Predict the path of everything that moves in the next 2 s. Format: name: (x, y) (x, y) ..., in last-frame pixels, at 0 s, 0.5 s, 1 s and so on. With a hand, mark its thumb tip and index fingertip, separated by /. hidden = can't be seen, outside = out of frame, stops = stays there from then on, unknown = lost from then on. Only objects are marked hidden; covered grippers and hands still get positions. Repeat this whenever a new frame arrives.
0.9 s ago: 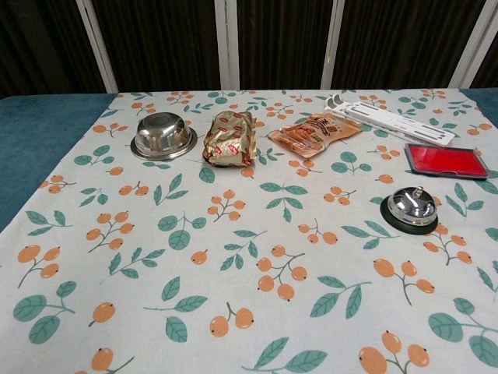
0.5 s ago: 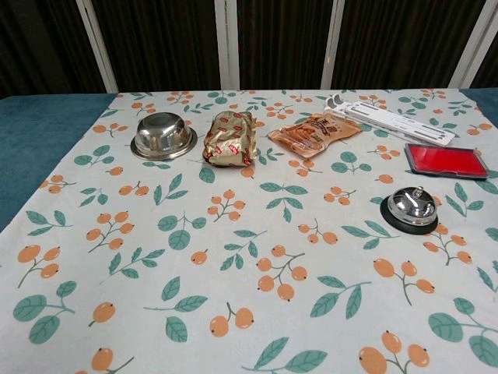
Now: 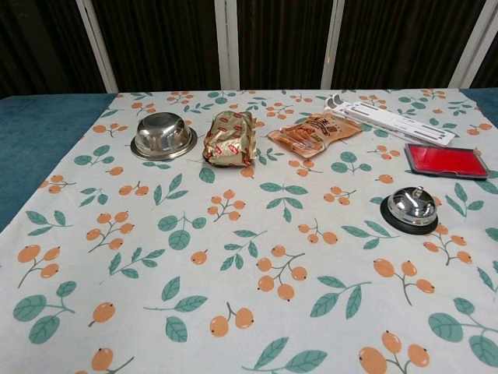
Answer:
robot hand with orange fingertips: outside (496, 196)/(459, 148) (455, 215)/(415, 178) (428, 224)/(388, 189) (451, 173)/(409, 129)

